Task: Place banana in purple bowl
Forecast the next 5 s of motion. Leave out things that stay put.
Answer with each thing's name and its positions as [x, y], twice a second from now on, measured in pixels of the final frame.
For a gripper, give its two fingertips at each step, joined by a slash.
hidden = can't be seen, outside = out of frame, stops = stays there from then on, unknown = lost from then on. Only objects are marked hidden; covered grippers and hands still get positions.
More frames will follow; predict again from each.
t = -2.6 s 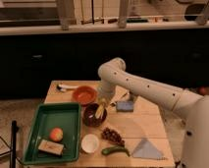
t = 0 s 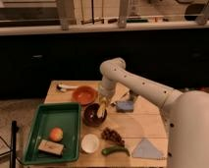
yellow banana: [101, 110] [100, 110] [99, 110] [97, 111] [96, 110] [96, 111] [97, 114] stops
robot's right gripper: [102, 108]/[101, 107] [100, 108]/[99, 108] [99, 108]/[98, 108] [97, 109]/[96, 109] [101, 110]/[90, 108] [106, 111]/[86, 106] stops

